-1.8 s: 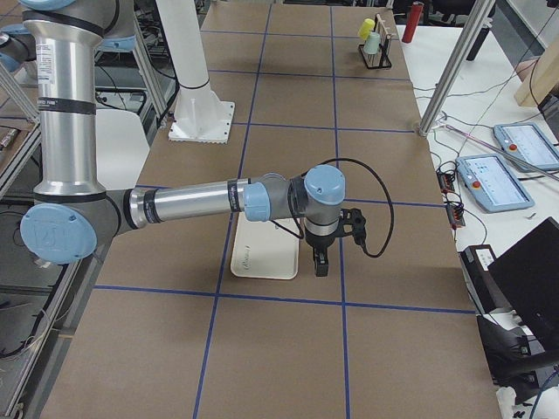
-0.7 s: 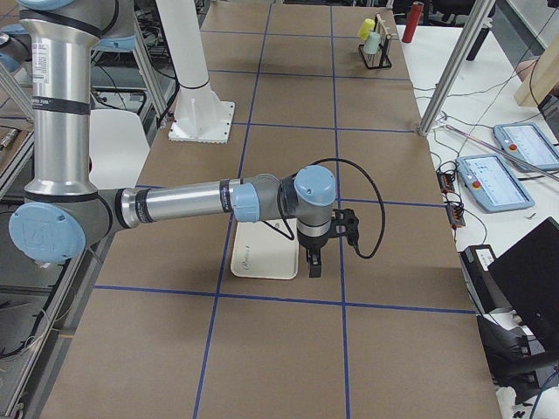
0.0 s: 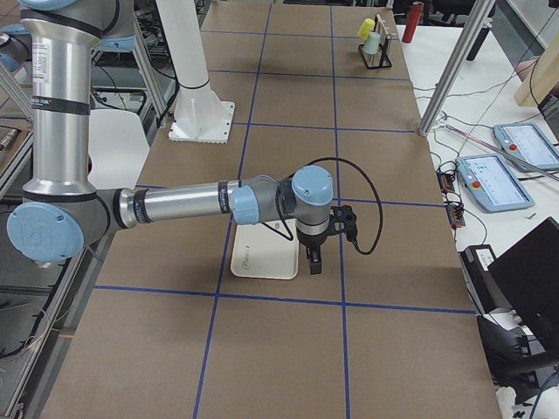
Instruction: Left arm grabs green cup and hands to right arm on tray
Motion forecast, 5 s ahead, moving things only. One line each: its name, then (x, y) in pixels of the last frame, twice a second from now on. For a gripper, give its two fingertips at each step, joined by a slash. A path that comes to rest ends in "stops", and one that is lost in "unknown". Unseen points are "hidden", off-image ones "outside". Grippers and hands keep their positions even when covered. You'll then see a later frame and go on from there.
robot's left gripper: outside/(312, 3) (327, 6)/(328, 11) (346, 13)/(348, 21) (359, 26)/(361, 35) (362, 33)/(365, 43) (365, 35)/(369, 44) (368, 35)/(372, 45) (372, 36)/(376, 45) stops

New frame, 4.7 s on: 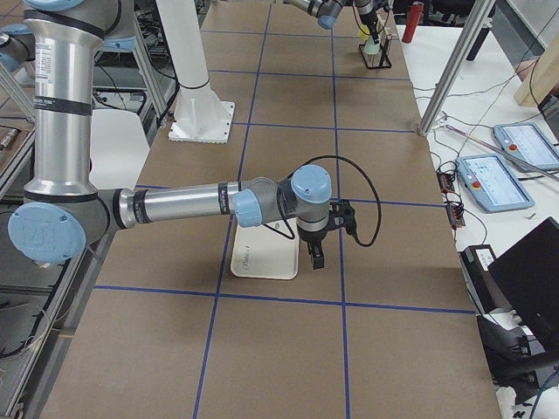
pale green cup: (372, 43) (371, 29) (371, 14) (357, 17) (339, 24) (326, 29) (322, 28) (319, 26) (310, 26) (305, 25) (301, 26)
robot's left gripper: (373, 38)/(376, 47) (376, 33)/(379, 39) (372, 11)/(375, 16) (358, 4)/(362, 8) (339, 19)/(345, 18) (326, 30)/(334, 27) (327, 30)/(336, 23) (319, 30)/(330, 19) (306, 32)/(318, 21) (302, 31)/(314, 20) (298, 34)/(311, 22)
robot's right gripper: (309, 236)/(316, 264) (309, 236)/(316, 264) (311, 235)/(318, 263) (316, 225)/(325, 252) (329, 190)/(337, 215) (335, 139)/(337, 165) (327, 89)/(325, 116) (316, 54)/(312, 80) (306, 38)/(302, 63) (305, 33)/(301, 57) (303, 32)/(300, 51)

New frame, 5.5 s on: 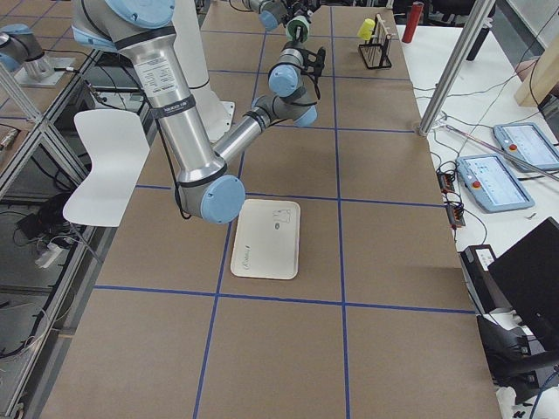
pale green cup: (298, 28) (300, 27) (301, 30) (302, 72) (302, 114) (301, 151) (295, 175) (289, 199) (284, 218) (280, 222) (277, 225)
robot's left gripper: (295, 36)/(308, 25) (292, 37)/(308, 24) (292, 33)/(310, 16) (302, 28)/(321, 10) (315, 30)/(332, 12) (319, 37)/(334, 24) (327, 39)/(340, 32) (329, 41)/(341, 36) stops
robot's right gripper: (301, 32)/(299, 43) (300, 34)/(299, 38) (300, 37)/(300, 38) (303, 57)/(302, 58) (306, 111)/(305, 112) (301, 171)/(301, 172) (299, 211)/(299, 212) (286, 231)/(286, 232) (281, 232)/(281, 233) (276, 235)/(276, 237) (275, 236)/(275, 240)

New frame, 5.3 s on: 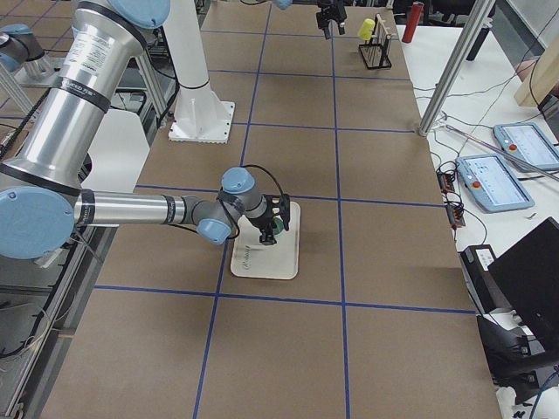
robot's left gripper: (329, 42)/(342, 37) (329, 42)/(342, 37) (331, 41)/(340, 42) (328, 24)/(328, 32) outside/(317, 8) outside outside outside stops
robot's right gripper: (275, 228)/(274, 243) (278, 213)/(277, 237) (293, 208)/(293, 235) (318, 212)/(323, 239) (316, 221)/(324, 248) (314, 228)/(322, 255) (315, 230)/(322, 257) (310, 236)/(316, 263) (307, 237)/(313, 265) stops

